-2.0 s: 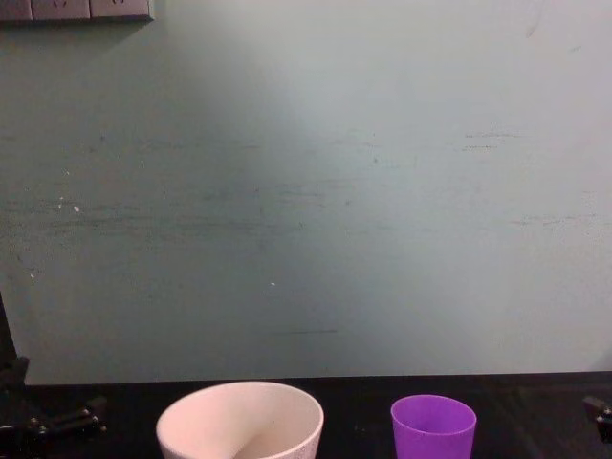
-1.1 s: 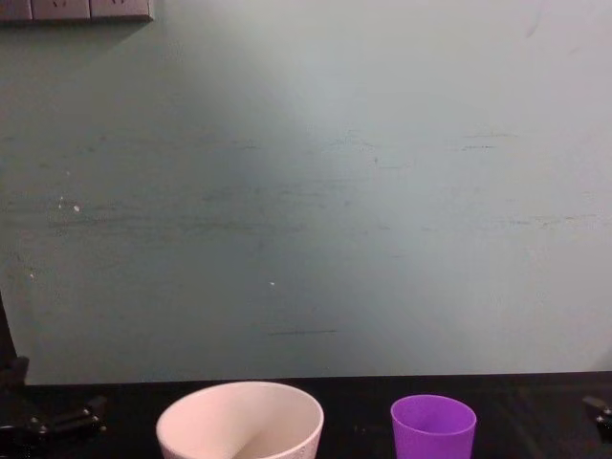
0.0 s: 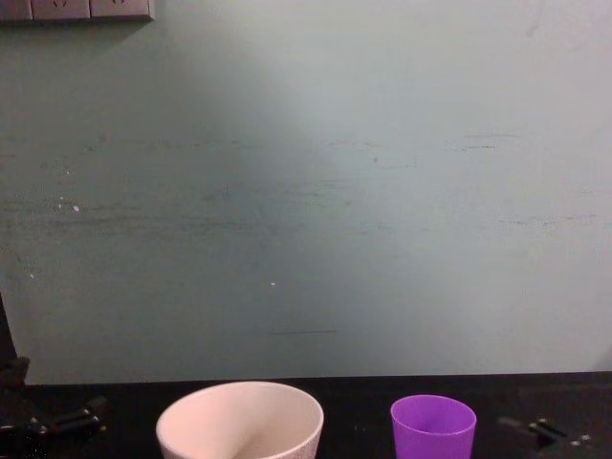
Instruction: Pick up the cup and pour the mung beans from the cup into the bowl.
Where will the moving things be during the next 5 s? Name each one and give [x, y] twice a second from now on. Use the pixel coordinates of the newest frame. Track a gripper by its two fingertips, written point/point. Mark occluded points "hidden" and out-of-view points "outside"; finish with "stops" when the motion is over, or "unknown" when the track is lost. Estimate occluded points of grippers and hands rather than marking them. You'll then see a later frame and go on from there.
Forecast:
purple plastic cup: [432, 446] [432, 446] [428, 411] [424, 379] [423, 363] [422, 347] [422, 338] stops
robot's right gripper: outside/[500, 426] [390, 452]/[452, 416] [386, 438]/[439, 411] [378, 337]/[425, 319] [377, 314]/[425, 294] stops

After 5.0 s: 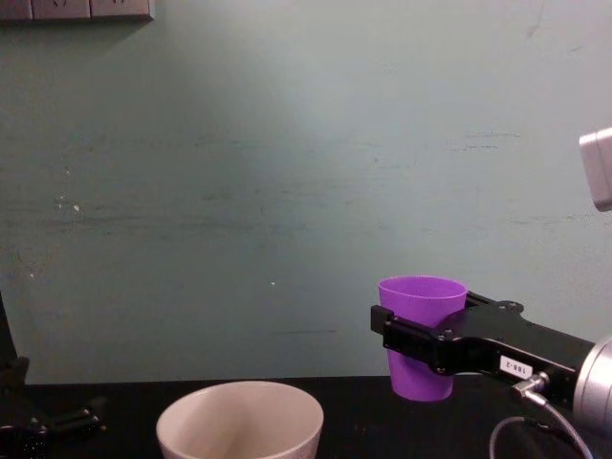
purple plastic cup: [422, 338] [422, 338] [421, 338] [421, 338] [402, 331] [355, 313] [316, 322] [297, 342] [292, 341] [286, 341] [280, 344]
mung beans: hidden hidden hidden hidden hidden hidden hidden hidden hidden [220, 440] [241, 454]
robot's right gripper: [377, 314]/[425, 294] [377, 314]/[425, 294] [377, 314]/[425, 294] [377, 314]/[425, 294] [358, 323]/[403, 290] [314, 322]/[345, 269] [280, 353]/[293, 289] [272, 378]/[266, 310] [271, 383]/[254, 317] [268, 382]/[247, 318] [270, 395]/[242, 333]

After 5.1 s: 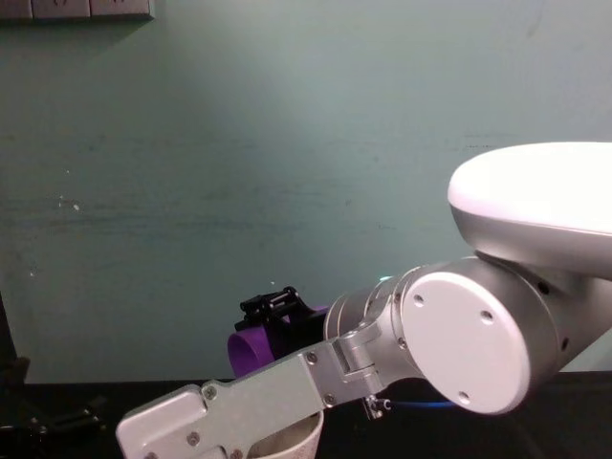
purple plastic cup: [279, 344] [280, 344] [281, 343] [280, 341] [274, 341] [277, 328] [283, 312] [289, 295] [359, 288] [402, 318] [409, 350]
robot's right gripper: [270, 394]/[242, 332] [271, 394]/[244, 332] [272, 393]/[244, 331] [273, 392]/[243, 331] [276, 384]/[233, 332] [282, 379]/[227, 342] [283, 375]/[222, 346] [279, 356]/[234, 306] [339, 287]/[376, 236] [355, 318]/[401, 285] [366, 332]/[414, 311]

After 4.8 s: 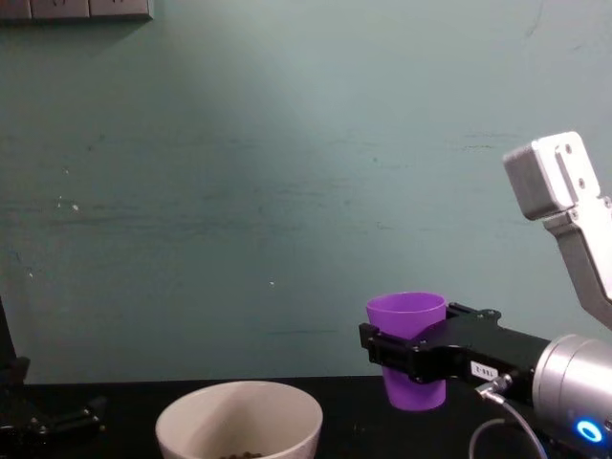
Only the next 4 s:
purple plastic cup: [409, 350] [408, 351] [413, 390] [412, 423] [409, 431] stops
robot's right gripper: [366, 332]/[415, 310] [365, 332]/[413, 311] [375, 374]/[421, 350] [370, 402]/[418, 378] [364, 391]/[427, 361] [371, 327]/[438, 297] [480, 293]/[556, 264] [512, 402]/[584, 372] [512, 404]/[584, 374]

